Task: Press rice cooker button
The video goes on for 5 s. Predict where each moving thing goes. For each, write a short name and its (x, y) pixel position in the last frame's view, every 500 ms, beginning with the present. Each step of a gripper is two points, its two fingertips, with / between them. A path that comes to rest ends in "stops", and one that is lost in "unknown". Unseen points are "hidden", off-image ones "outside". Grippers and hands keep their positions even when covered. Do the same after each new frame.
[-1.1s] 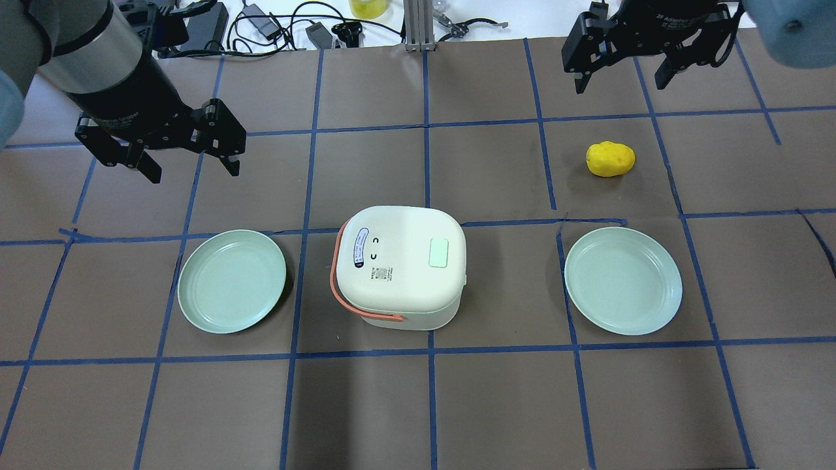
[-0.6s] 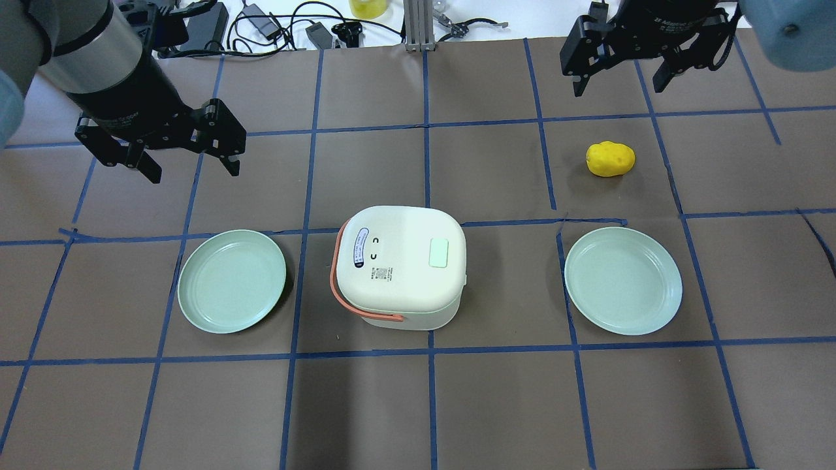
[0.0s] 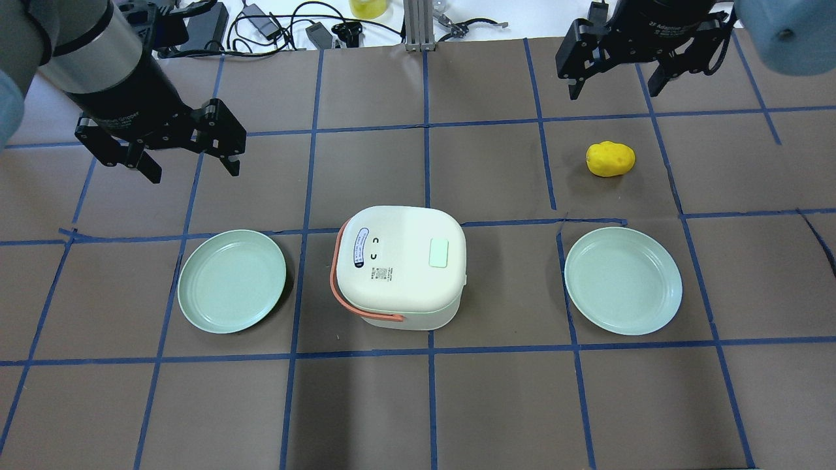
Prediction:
white rice cooker with orange handle: (400, 266) (400, 266) (400, 266) (400, 266) (400, 266) (400, 266) (399, 264) (398, 258) (390, 254) stops
robot's right gripper: (576, 92)/(649, 90) (561, 99)/(632, 99) (510, 152)/(535, 153) (468, 208)/(469, 208) (446, 239)/(446, 239) (445, 246)/(445, 246) (444, 239)/(445, 239) (452, 180)/(504, 180) (522, 115)/(591, 111) (555, 97)/(625, 93) (555, 96)/(625, 93)

